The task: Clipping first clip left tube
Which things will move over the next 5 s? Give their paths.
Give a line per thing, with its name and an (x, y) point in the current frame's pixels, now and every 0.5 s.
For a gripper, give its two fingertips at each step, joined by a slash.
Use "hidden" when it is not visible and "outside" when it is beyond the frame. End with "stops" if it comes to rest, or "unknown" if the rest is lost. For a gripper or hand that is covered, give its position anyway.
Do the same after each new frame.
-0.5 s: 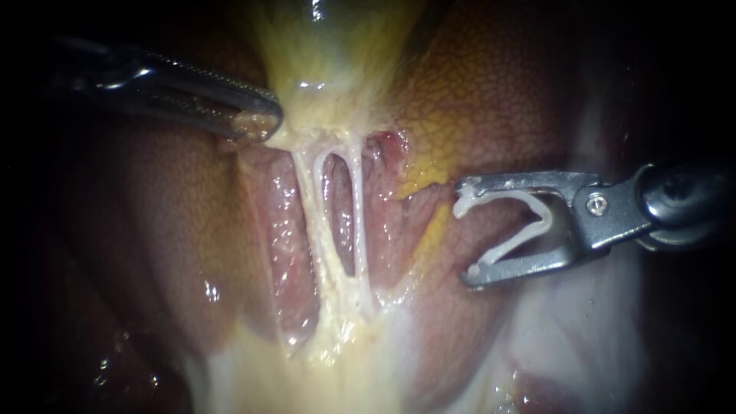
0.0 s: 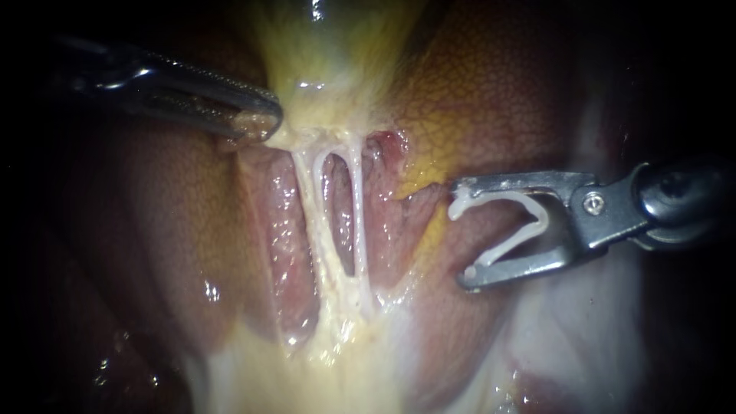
white surgical clip: (499, 231) (463, 246) (427, 260) (396, 267) (384, 261) (369, 261) (358, 271) (337, 305) (336, 312) (332, 312) (329, 295)
right gripper: (451, 186)/(460, 284) (416, 207)/(428, 299) (382, 227)/(396, 314) (352, 237)/(367, 319) (340, 232)/(354, 312) (329, 233)/(340, 309) (322, 245)/(331, 321) (289, 285)/(323, 363) (284, 294)/(321, 371) (282, 308)/(299, 351) (279, 296)/(286, 321)

